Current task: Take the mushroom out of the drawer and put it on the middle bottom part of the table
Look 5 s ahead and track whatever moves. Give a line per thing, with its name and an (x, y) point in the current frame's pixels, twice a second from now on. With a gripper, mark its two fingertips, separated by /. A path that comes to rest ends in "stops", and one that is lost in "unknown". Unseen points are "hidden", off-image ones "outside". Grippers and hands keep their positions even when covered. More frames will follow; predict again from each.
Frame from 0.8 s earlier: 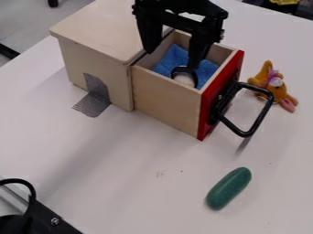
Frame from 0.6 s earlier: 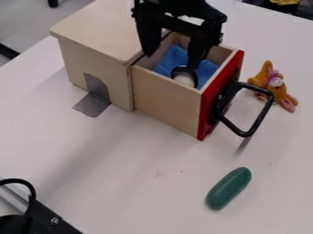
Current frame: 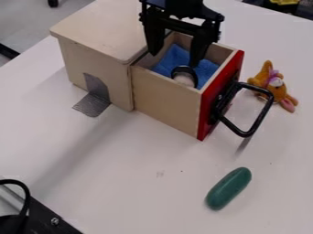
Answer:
black robot gripper: (155, 55)/(193, 67) (150, 68)/(187, 80) (157, 81)/(194, 92) (170, 74)/(209, 87) (167, 75)/(206, 87) (161, 78)/(199, 90) (159, 82)/(193, 92) (164, 89)/(187, 95) (172, 69)/(183, 72) (175, 47)/(181, 49) (163, 58)/(191, 64)

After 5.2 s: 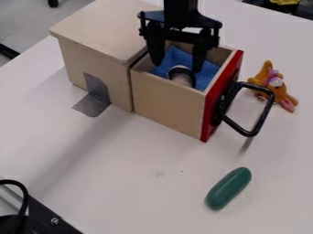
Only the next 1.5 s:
white toy mushroom with black band: (181, 79) (180, 80) (179, 74) (178, 56)
black robot gripper: (157, 65)/(196, 73) (154, 81)/(192, 92) (157, 82)/(190, 91) (164, 68)/(187, 73)

